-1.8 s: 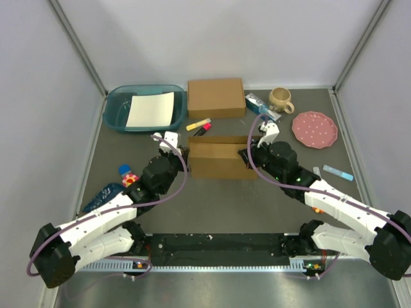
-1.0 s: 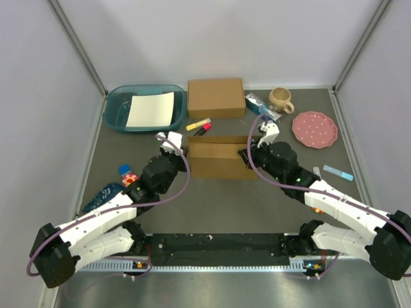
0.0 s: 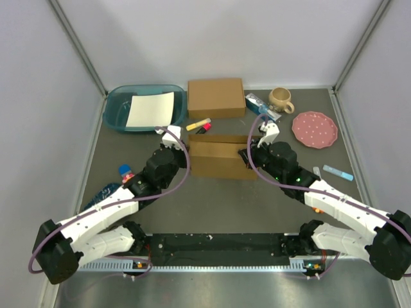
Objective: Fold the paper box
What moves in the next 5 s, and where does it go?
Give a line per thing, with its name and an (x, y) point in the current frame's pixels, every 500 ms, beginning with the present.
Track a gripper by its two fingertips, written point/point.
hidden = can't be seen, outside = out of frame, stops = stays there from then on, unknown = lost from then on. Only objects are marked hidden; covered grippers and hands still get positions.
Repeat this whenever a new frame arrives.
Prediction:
robot's left gripper: (188, 146)/(188, 146) (189, 147)/(189, 147) (189, 149)/(189, 149) (190, 149)/(190, 149) (189, 149)/(189, 149) (190, 148)/(190, 148) (190, 148)/(190, 148) (190, 148)/(190, 148) (190, 148)/(190, 148) (187, 150)/(190, 150) (179, 153)/(189, 153)
robot's right gripper: (239, 151)/(239, 151) (239, 151)/(239, 151) (239, 151)/(239, 151) (238, 152)/(239, 151) (239, 155)/(246, 153) (259, 145)/(267, 143) (260, 149)/(269, 148) (262, 144)/(265, 144) (263, 146)/(263, 146) stops

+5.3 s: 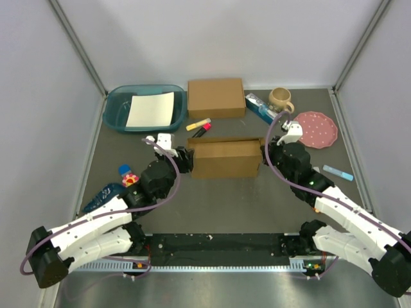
robot's left gripper: (180, 148)/(192, 149) (178, 145)/(184, 145) (180, 146)/(187, 146) (185, 146)/(187, 146) (189, 145)/(189, 145) (189, 146)/(189, 146) (187, 148)/(187, 148) (188, 148)/(188, 148) (186, 149)/(186, 149) (183, 151)/(183, 151) (179, 149)/(179, 149)

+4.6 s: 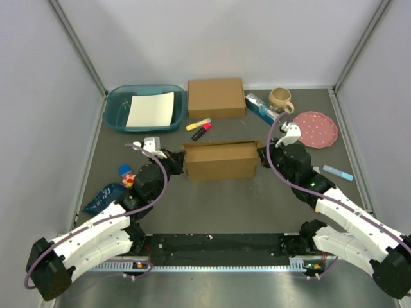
robot's left gripper: (183, 151)/(183, 151) (180, 149)/(180, 149) (176, 151)/(182, 150) (182, 150)/(182, 150) (187, 149)/(187, 149) (190, 145)/(190, 145) (191, 145)/(191, 145) (191, 145)/(191, 145) (189, 146)/(193, 147) (190, 147)/(191, 147) (189, 142)/(192, 142)
robot's right gripper: (259, 149)/(259, 149) (257, 150)/(257, 150) (257, 150)/(257, 150) (257, 150)/(257, 150) (261, 153)/(263, 153) (262, 156)/(269, 156) (256, 154)/(257, 154) (247, 153)/(247, 153) stops

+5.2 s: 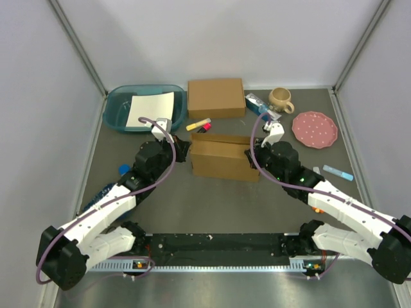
robot's left gripper: (190, 142)/(190, 142) (191, 142)/(193, 143) (192, 143)/(192, 143) (192, 145)/(193, 146) (191, 145)/(191, 145) (187, 145)/(187, 145) (189, 147)/(189, 147) (187, 150)/(187, 150) stops

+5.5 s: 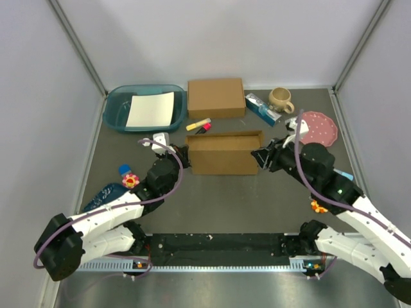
robot's right gripper: (252, 151)/(259, 148) (258, 153)/(268, 152) (263, 143)/(272, 143) (260, 140)/(267, 139) (264, 137)/(264, 137) (264, 141)/(264, 141) (263, 148)/(270, 149) (265, 145)/(273, 145) (265, 141)/(267, 141) (266, 143)/(266, 143) (265, 146)/(265, 146)

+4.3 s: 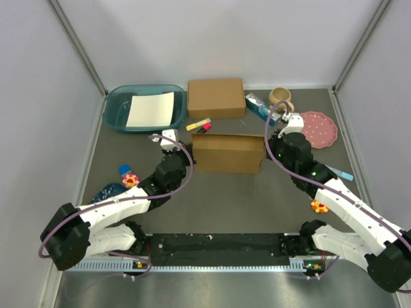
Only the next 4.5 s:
robot's right gripper: (266, 141)/(266, 141) (266, 146)/(266, 146) (266, 146)/(266, 146) (266, 145)/(266, 145) (266, 145)/(266, 145) (266, 145)/(266, 145) (266, 145)/(266, 145) (266, 146)/(266, 146) (267, 148)/(267, 148) (269, 149)/(269, 149)

